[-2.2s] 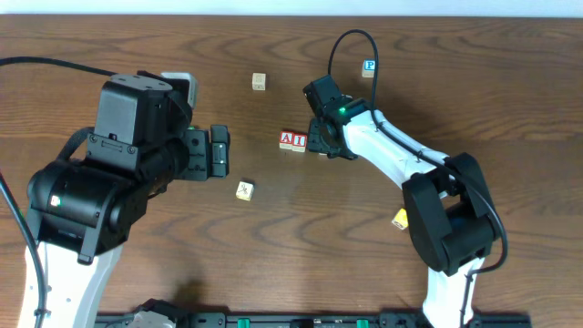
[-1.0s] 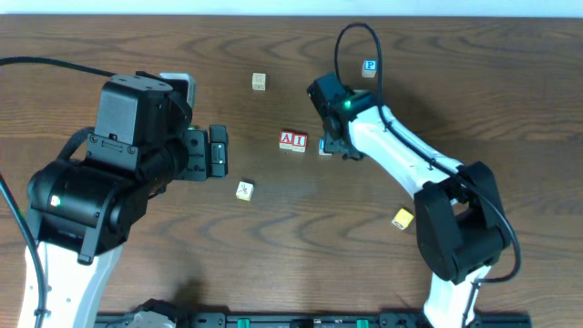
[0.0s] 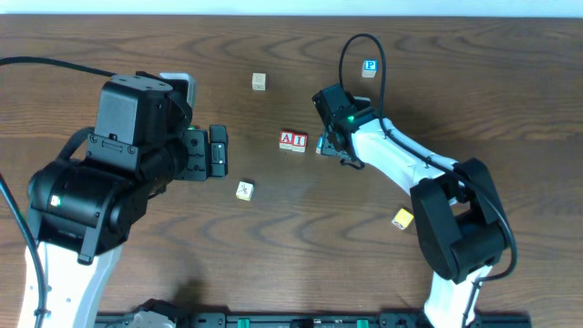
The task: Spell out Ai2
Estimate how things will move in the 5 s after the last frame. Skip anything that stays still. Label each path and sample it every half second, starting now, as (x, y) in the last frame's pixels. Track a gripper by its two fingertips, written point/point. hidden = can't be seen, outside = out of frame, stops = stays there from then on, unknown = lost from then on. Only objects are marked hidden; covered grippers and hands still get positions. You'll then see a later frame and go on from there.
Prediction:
blue number 2 block: (323, 146) (319, 144) (316, 144) (314, 143) stops
robot's right gripper: (335, 143)/(363, 147) (331, 138)/(358, 142) (328, 136)/(354, 140) (324, 137)/(351, 141) (323, 137)/(349, 142) (322, 139)/(349, 144) (330, 126)/(361, 130) (351, 87)/(403, 80) (391, 136)/(444, 114) (394, 185)/(444, 160) (391, 192)/(436, 177)

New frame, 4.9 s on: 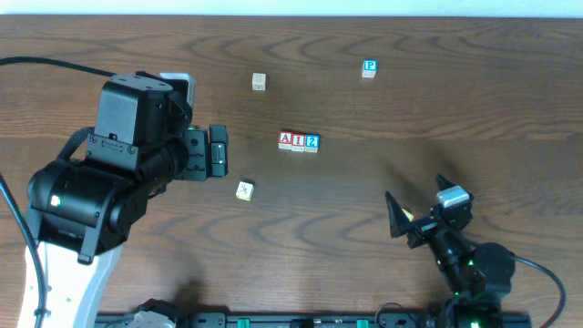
robot's left gripper: (168, 135)/(224, 138) (168, 135)/(224, 138) (168, 135)/(224, 139) (168, 135)/(224, 138) (164, 137)/(221, 141) (120, 112)/(190, 126) (127, 155)/(190, 166) (145, 171)/(199, 178) (145, 181)/(195, 185) stops
robot's right gripper: (389, 193)/(433, 175) (400, 192)/(444, 185) (402, 189)/(449, 181) stops

